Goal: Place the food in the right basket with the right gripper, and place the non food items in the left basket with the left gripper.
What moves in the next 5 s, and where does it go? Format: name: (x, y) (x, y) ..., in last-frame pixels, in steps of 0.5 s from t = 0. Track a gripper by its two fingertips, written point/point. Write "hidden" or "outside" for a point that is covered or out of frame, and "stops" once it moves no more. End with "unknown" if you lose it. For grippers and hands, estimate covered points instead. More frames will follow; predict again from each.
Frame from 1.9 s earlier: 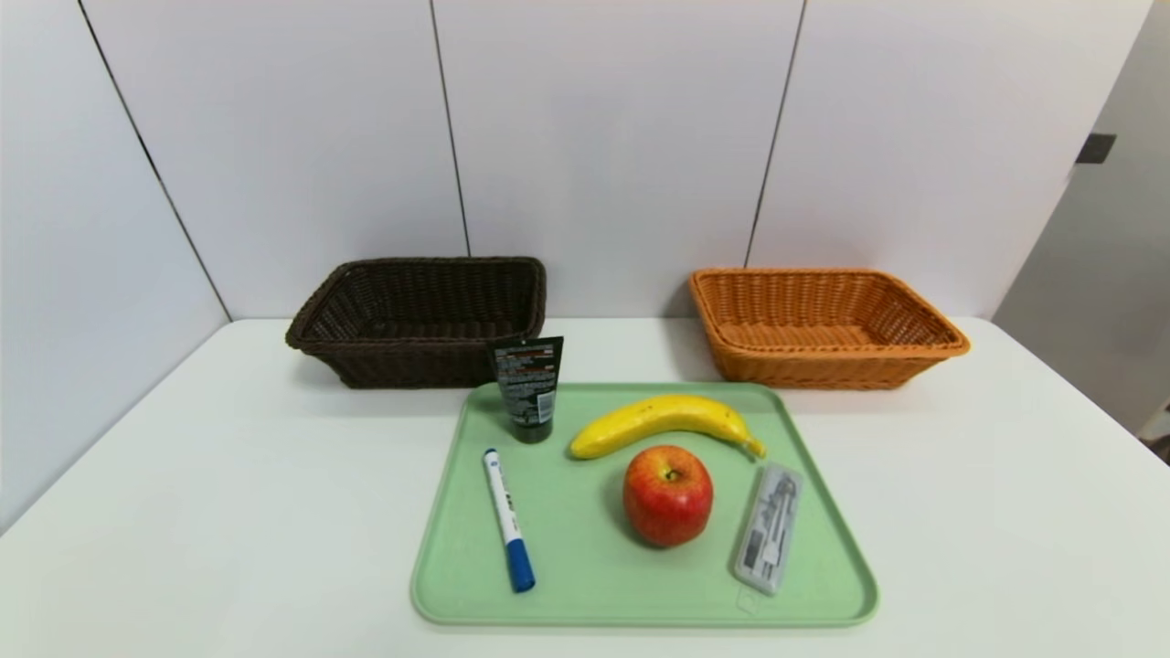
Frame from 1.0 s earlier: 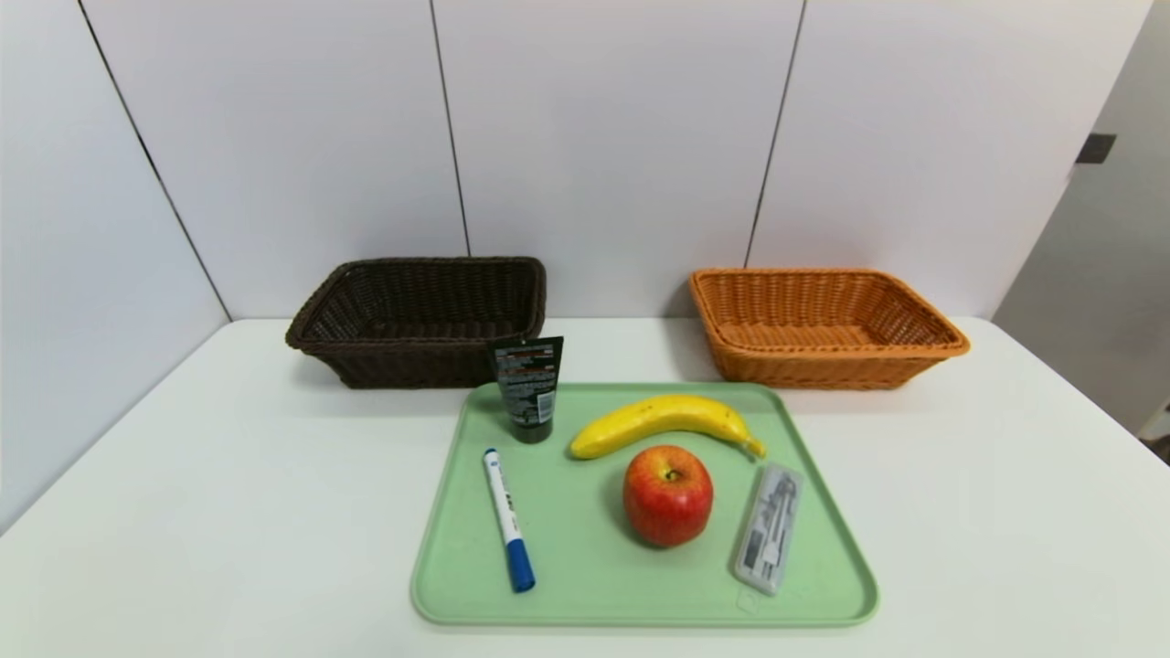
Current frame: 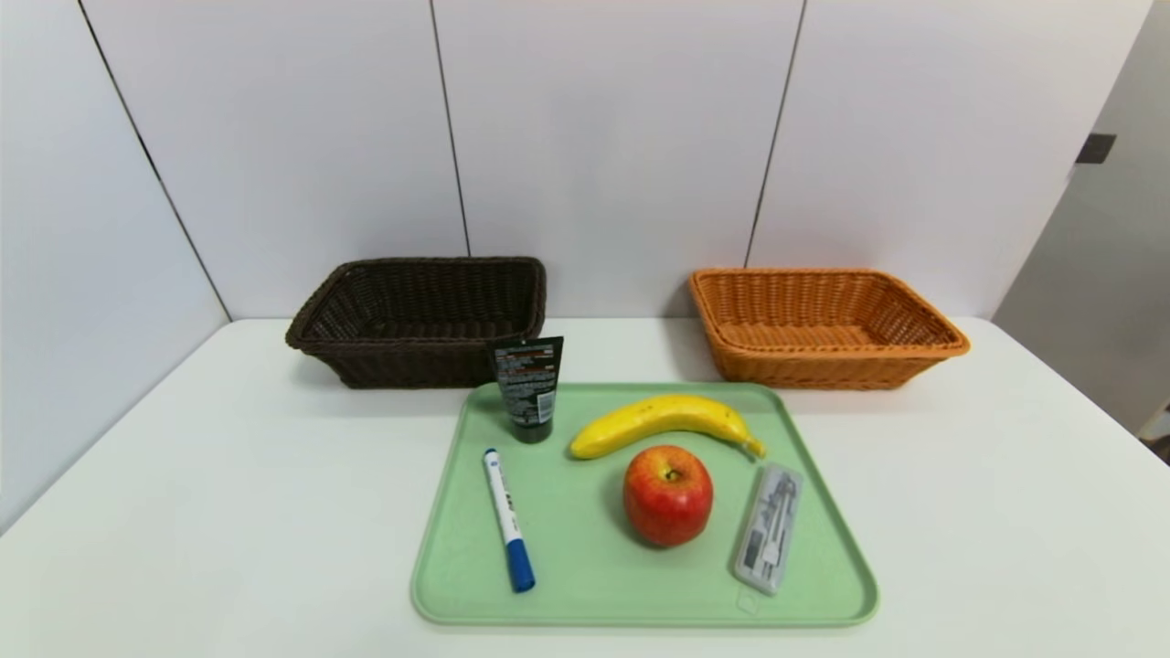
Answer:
left gripper: outside outside outside outside (152, 497)/(20, 477) (269, 446)/(164, 433) (401, 420)/(310, 413) (509, 434)/(410, 425) (567, 456)/(467, 448) (573, 480)/(472, 477) (561, 495)/(475, 494)
right gripper: outside outside outside outside outside (962, 386)/(1024, 386) (938, 389)/(997, 388) (893, 395)/(947, 393) (870, 401)/(921, 397) stops

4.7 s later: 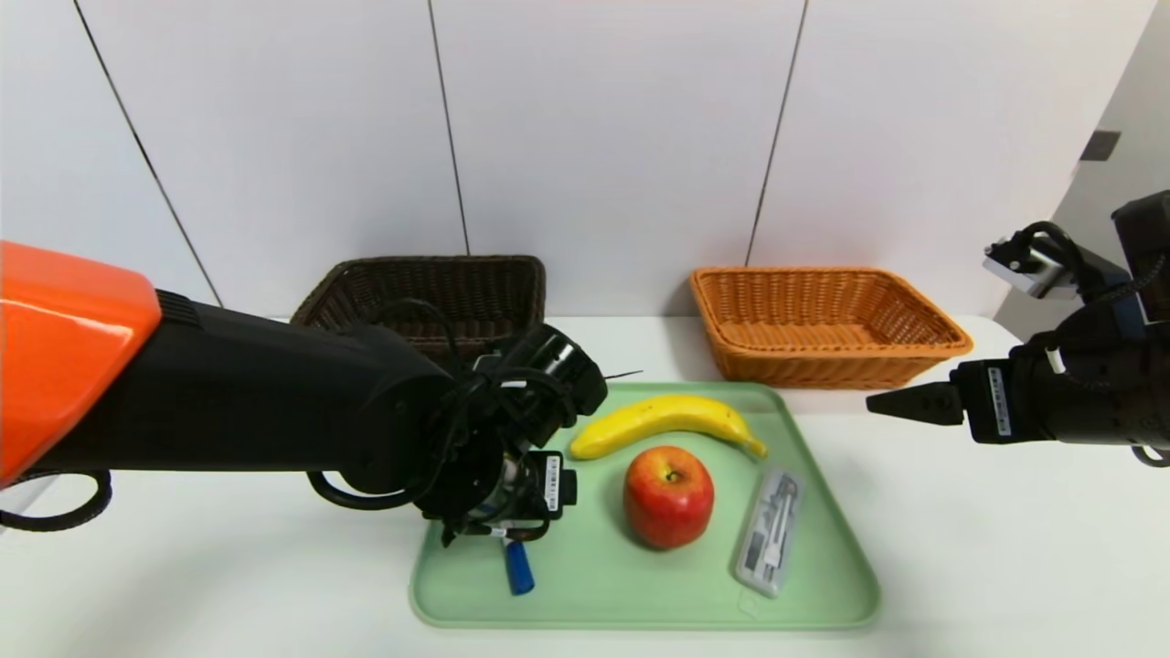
white marker with blue cap: (508, 519) (503, 522) (497, 525) (469, 504) (394, 437) (361, 328) (374, 292) (386, 263) (395, 265) (403, 266) (408, 292)
left gripper: (574, 490)/(472, 490) (549, 499)/(477, 498) (525, 508)/(483, 506) (483, 489)/(462, 487) (409, 416)/(388, 412) (377, 312)/(359, 308) (388, 284)/(372, 278) (399, 262)/(384, 254) (408, 264)/(391, 255) (418, 266)/(399, 256) (434, 270)/(386, 246)
right gripper: (867, 402)/(918, 398) (867, 402)/(918, 398) (867, 402)/(918, 398) (867, 402)/(918, 398) (868, 402)/(919, 398) (870, 392)/(921, 389) (870, 378)/(921, 376) (870, 367)/(921, 366) stops

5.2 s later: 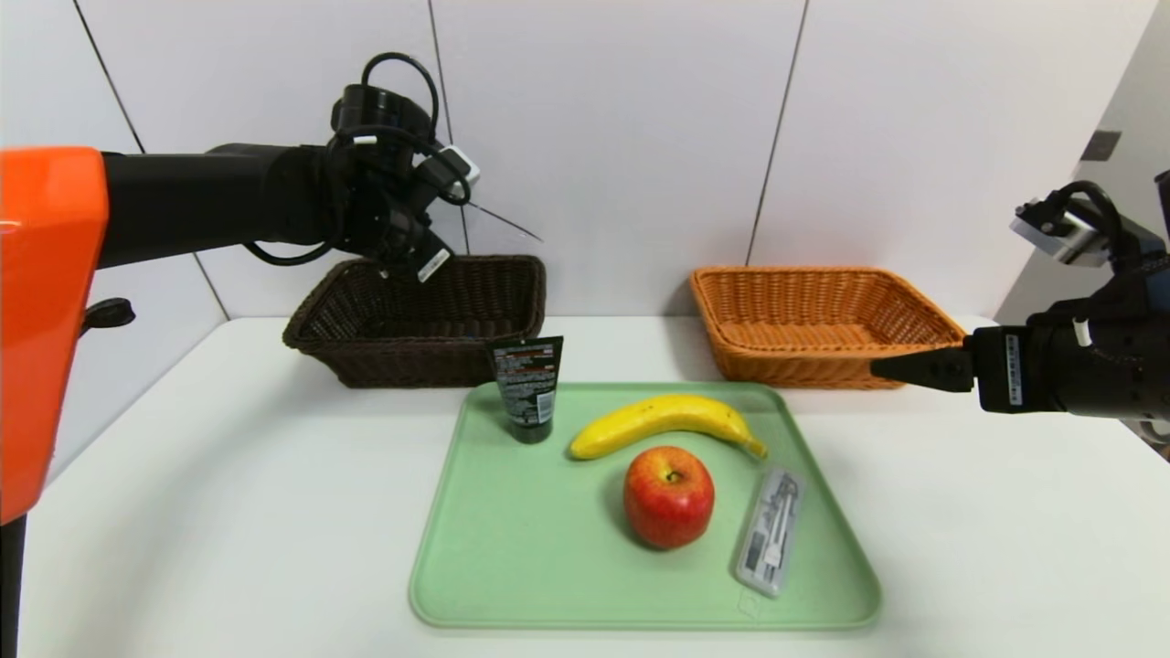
left gripper: (439, 269)/(377, 239) (452, 231)/(389, 212) (483, 239)/(424, 214) (495, 343)/(453, 301) (498, 439)/(476, 374) (497, 494)/(488, 417) (500, 483)/(488, 415) (505, 463)/(489, 404) (516, 444)/(498, 389) (534, 441)/(514, 385) (552, 439)/(530, 382)
right gripper: (870, 367)/(921, 366) (872, 366)/(923, 364) (878, 364)/(929, 362) (882, 361)/(933, 360) (885, 360)/(937, 358) (888, 360)/(940, 358) stops

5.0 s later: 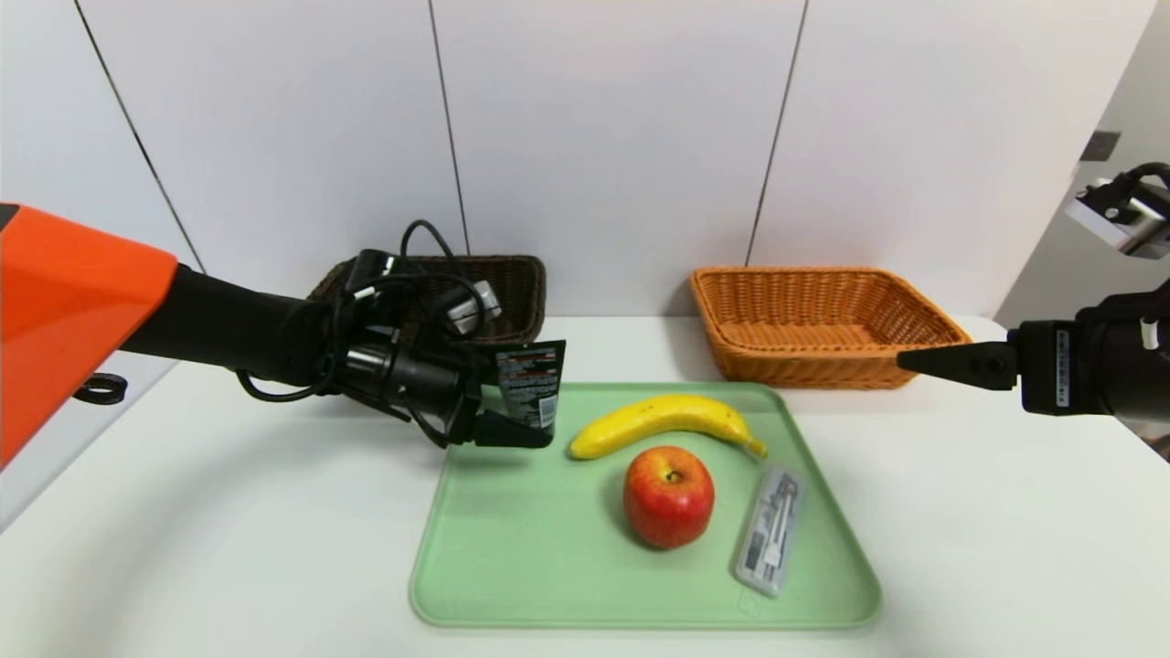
black cosmetic tube: (530, 389) (532, 395) (535, 402) (533, 400) (538, 364) (508, 254) (479, 249) (481, 277) (488, 294) (492, 301) (494, 302)
left gripper: (552, 439)/(530, 382) (555, 433)/(536, 389) (558, 426)/(542, 396) (557, 414)/(545, 392) (567, 378)/(553, 358) (536, 266)/(520, 253) (502, 257)/(481, 246) (503, 286)/(480, 274) (512, 302)/(476, 281) (513, 289)/(464, 267) (495, 244)/(436, 229)

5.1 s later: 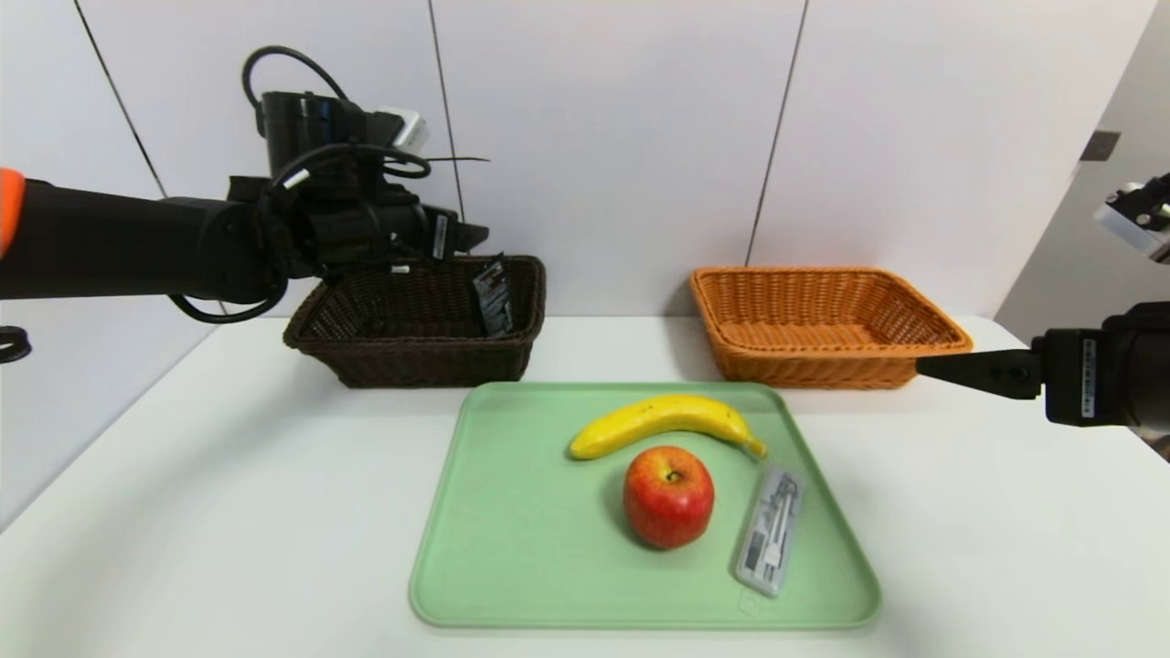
red apple: (667, 495) (667, 495) (667, 495) (667, 495) (667, 495) (667, 495) (667, 495) (669, 494) (681, 449) (746, 333) (833, 241)
left gripper: (488, 232)/(428, 219) (456, 218)/(392, 208) (470, 329)/(402, 314) (488, 403)/(418, 392) (497, 432)/(426, 424) (497, 439)/(428, 431) stops
right gripper: (916, 366)/(967, 364) (920, 326)/(971, 324) (873, 331)/(927, 329) (791, 391)/(847, 391) (715, 466)/(771, 461) (667, 505)/(723, 485) (636, 518)/(700, 483) (631, 521)/(695, 480) (639, 477)/(702, 436) (699, 355)/(764, 325) (784, 252)/(849, 234)

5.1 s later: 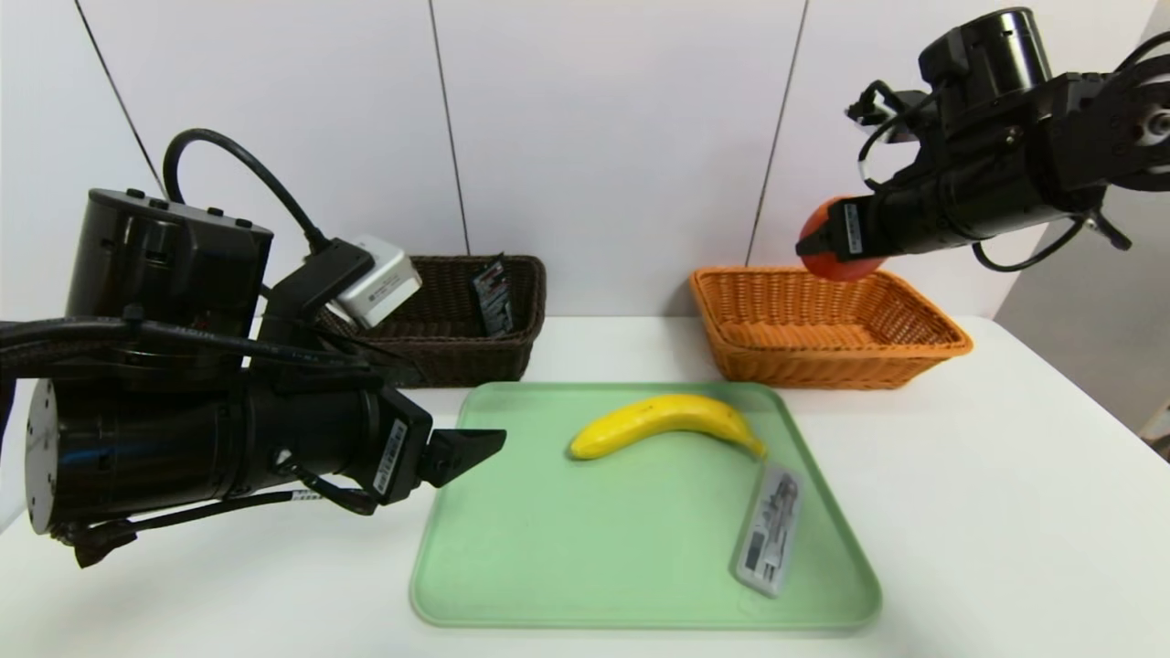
red apple: (843, 239) (827, 278) (814, 311) (811, 317) (809, 323) stops
right gripper: (795, 249)/(859, 232) (785, 284)/(846, 271) (775, 316)/(834, 302) (767, 285)/(829, 272) (759, 255)/(825, 243) (735, 258)/(803, 244) (682, 328)/(743, 307) (655, 401)/(710, 366) (644, 433)/(699, 387) (635, 438)/(690, 391) (637, 443)/(685, 397)

